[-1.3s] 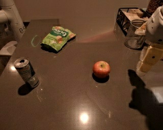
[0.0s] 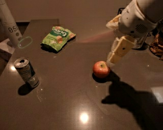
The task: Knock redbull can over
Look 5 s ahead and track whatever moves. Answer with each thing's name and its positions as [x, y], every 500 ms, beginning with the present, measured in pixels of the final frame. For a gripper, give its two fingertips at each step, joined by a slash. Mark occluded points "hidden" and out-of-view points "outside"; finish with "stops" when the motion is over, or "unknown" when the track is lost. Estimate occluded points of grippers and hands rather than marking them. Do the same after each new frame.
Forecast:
blue and silver Red Bull can: [27, 73] [27, 73] [27, 73] [27, 73] [27, 73] [27, 73] [27, 73] [27, 73] [26, 73] [33, 67] [42, 64]
robot gripper with yellow fingers: [110, 65]/[107, 25] [85, 67]/[86, 29] [67, 70]/[70, 32] [53, 74]/[57, 36] [41, 79]/[46, 40] [31, 83]/[36, 44] [25, 85]/[30, 48] [20, 86]/[23, 54] [19, 77]/[22, 63] [25, 70]/[28, 58] [35, 68]/[37, 56]

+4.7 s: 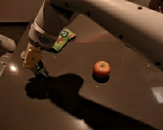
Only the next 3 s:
blue and silver Red Bull can: [35, 65] [45, 64] [51, 65] [51, 69] [50, 73] [49, 77] [48, 82]
robot gripper with yellow fingers: [27, 68]/[30, 56] [38, 68]/[40, 56] [45, 71]/[46, 58] [45, 76]/[46, 63] [46, 81]/[46, 64] [47, 87]/[47, 64] [48, 93]/[48, 63]

